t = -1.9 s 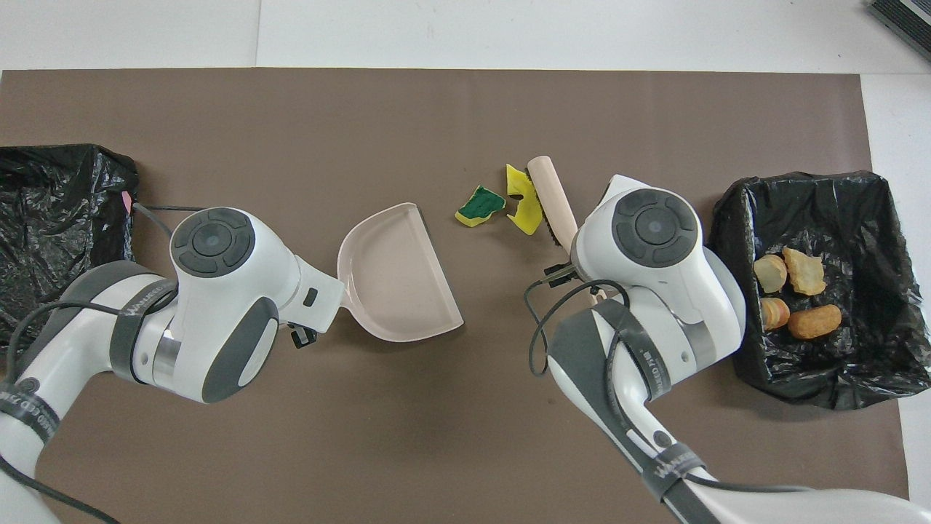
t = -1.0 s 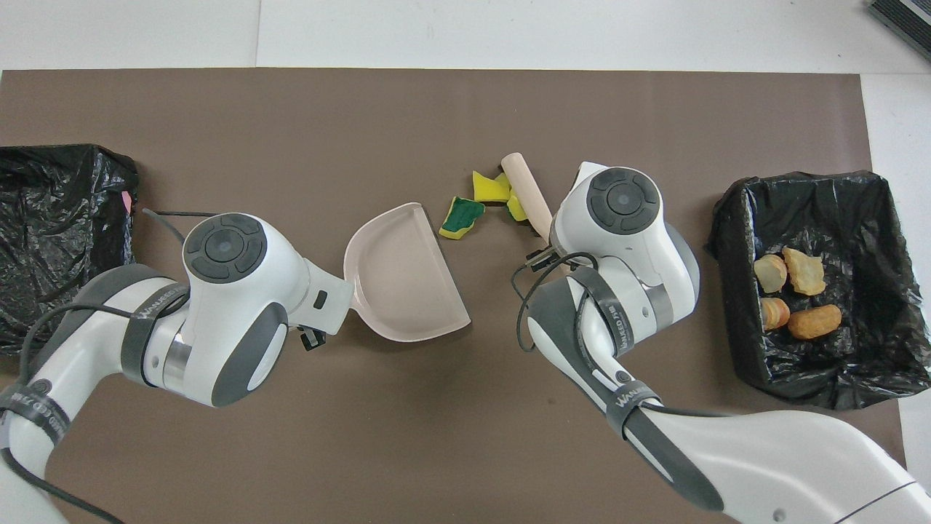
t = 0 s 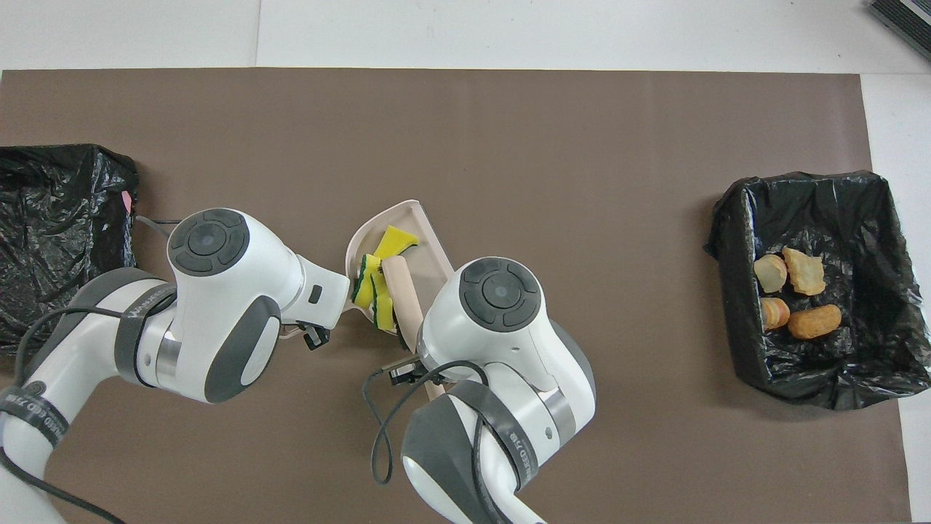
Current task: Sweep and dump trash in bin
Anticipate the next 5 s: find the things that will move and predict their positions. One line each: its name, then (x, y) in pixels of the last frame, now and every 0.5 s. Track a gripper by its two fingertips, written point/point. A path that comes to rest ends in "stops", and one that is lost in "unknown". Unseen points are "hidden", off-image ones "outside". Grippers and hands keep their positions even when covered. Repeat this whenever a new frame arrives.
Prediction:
beige dustpan: (388, 274) (384, 266) (386, 263) (388, 261) (382, 255) (372, 246) (338, 237) (266, 240) (163, 244) (68, 247) (29, 249)
beige hand brush: (413, 323) (430, 309) (438, 311) (445, 329) (460, 342) (461, 363) (452, 393) (434, 429) (423, 452) (425, 454) (433, 455)
green and yellow sponge piece: (367, 281) (380, 272) (385, 270) (395, 264) (415, 255) (415, 244) (382, 236) (312, 240) (210, 249) (109, 257) (86, 259)
yellow sponge piece: (394, 242) (387, 234) (385, 232) (384, 230) (378, 225) (366, 216) (334, 207) (268, 209) (173, 211) (79, 213) (58, 213)
yellow sponge piece: (383, 301) (393, 290) (404, 293) (407, 298) (412, 285) (407, 271) (372, 262) (298, 269) (193, 279) (90, 289) (65, 291)
robot's left gripper: (321, 320)/(313, 305) (314, 317)/(305, 302) (313, 316)/(303, 301) (317, 314)/(307, 300) (309, 308)/(299, 294) (306, 305)/(296, 291) (265, 292)/(255, 278) (185, 295)/(178, 279) (60, 291)/(56, 273) outside outside
robot's right gripper: (438, 372)/(423, 376) (455, 353)/(439, 357) (473, 352)/(457, 358) (475, 369)/(462, 378) (506, 392)/(492, 401) (488, 414)/(472, 421) (484, 445)/(466, 448) (448, 487)/(430, 490) (437, 508)/(421, 510) (441, 505)/(410, 507) (478, 460)/(414, 466)

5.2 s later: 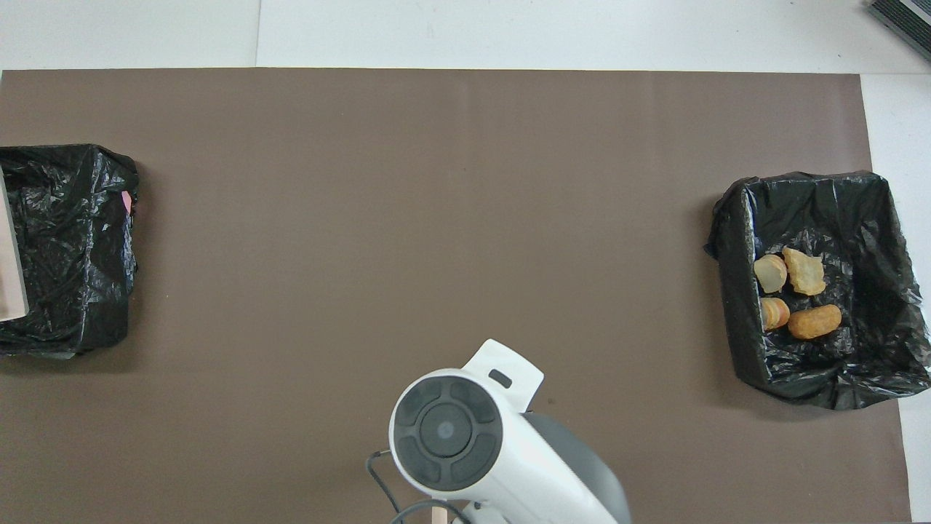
beige dustpan: (3, 250) hidden (1, 192) (0, 159) (2, 136) (22, 168) (113, 185) (253, 198) (383, 214) (429, 216) (438, 232)
green and yellow sponge piece: hidden hidden hidden (11, 224) (26, 242) hidden hidden hidden (26, 242) stops
robot's left gripper: outside outside outside outside outside outside outside (234, 292)/(212, 282) (380, 298)/(359, 296) (443, 296)/(425, 296) (440, 300)/(422, 299)
robot's right gripper: (512, 427)/(445, 440) (630, 335)/(564, 366) (726, 289)/(665, 320) (788, 236)/(720, 259) (904, 208)/(831, 214) outside/(849, 258) outside/(853, 270) stops

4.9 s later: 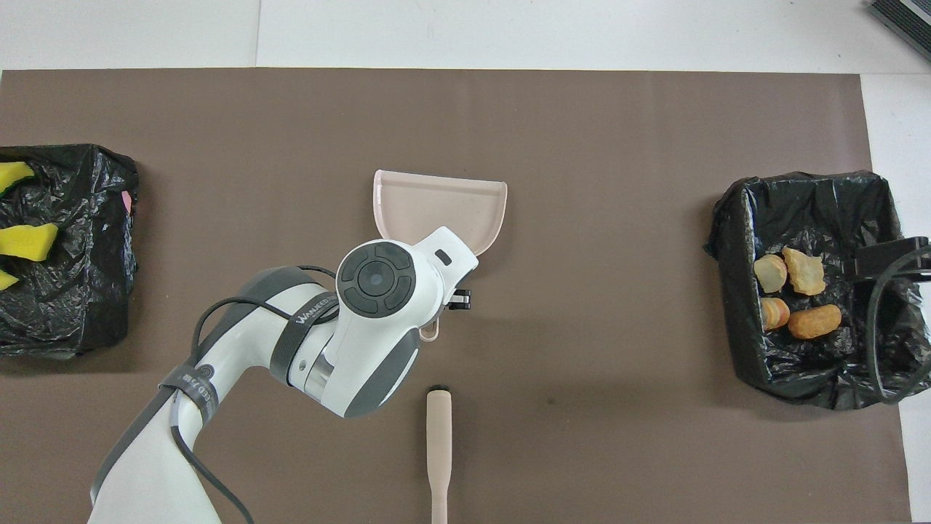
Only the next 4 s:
robot's left gripper: (441, 299)/(423, 299) (448, 303)/(425, 304) (439, 283)/(383, 287) (336, 268)/(279, 266) (203, 267)/(147, 262) (111, 232)/(40, 223) (48, 254)/outside (69, 264)/outside (73, 270)/outside
robot's right gripper: outside/(851, 271) outside/(851, 271) outside/(851, 271) outside/(851, 271) outside/(851, 271) outside/(851, 271) outside/(851, 271) outside/(851, 271) (927, 288)/(845, 288)

